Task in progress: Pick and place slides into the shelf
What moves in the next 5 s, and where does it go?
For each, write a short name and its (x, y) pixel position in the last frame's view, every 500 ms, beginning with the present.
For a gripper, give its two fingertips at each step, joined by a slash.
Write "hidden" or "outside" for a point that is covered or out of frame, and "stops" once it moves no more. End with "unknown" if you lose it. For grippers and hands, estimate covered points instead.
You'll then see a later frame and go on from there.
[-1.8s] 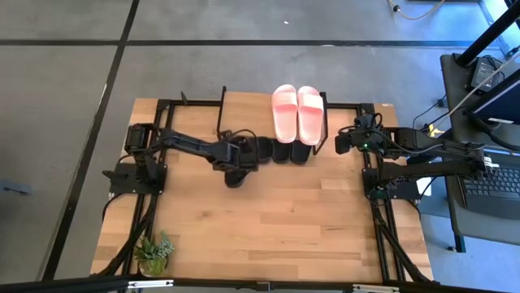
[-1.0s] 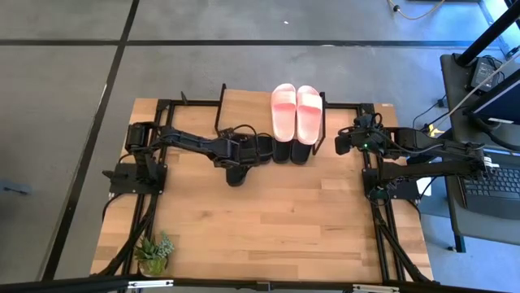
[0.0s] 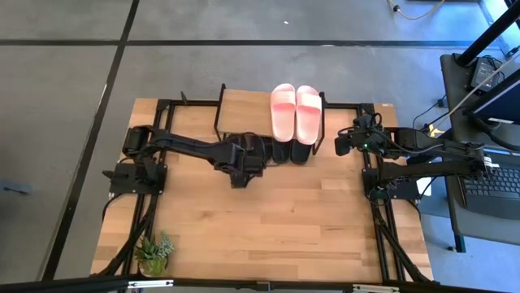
black slide sandal: (236, 159) (236, 159) (236, 159) (236, 158) (236, 155) (236, 148) (236, 140) stops
robot's left gripper: (239, 154)/(241, 164) (248, 181)/(249, 191) (240, 187)/(242, 196) (240, 187)/(243, 196) (239, 185)/(242, 194) (239, 173)/(242, 182) (238, 164)/(242, 173) (240, 181)/(242, 190) (242, 183)/(240, 192) (213, 136)/(216, 146) (196, 128)/(200, 138)
robot's right gripper: (340, 135)/(348, 132) (340, 135)/(348, 132) (341, 136)/(349, 133) (341, 136)/(349, 133) (341, 136)/(349, 133) (341, 136)/(349, 133) (341, 136)/(349, 133) (341, 136)/(349, 133) (341, 136)/(349, 133) (343, 124)/(350, 120) (347, 123)/(352, 117)

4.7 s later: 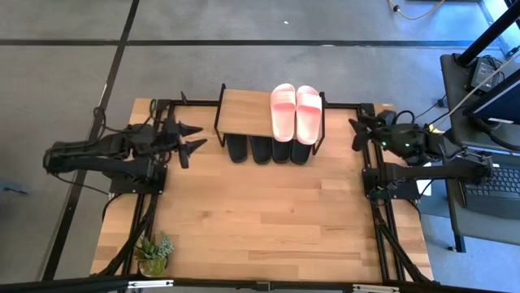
robot's left gripper: (204, 129)/(208, 139) (193, 130)/(197, 139) (195, 135)/(199, 143) stops
robot's right gripper: (349, 120)/(356, 116) (347, 126)/(352, 120) (346, 131)/(350, 124) (340, 133)/(344, 127) (337, 136)/(340, 130) (333, 139)/(337, 133) (330, 142)/(335, 136) stops

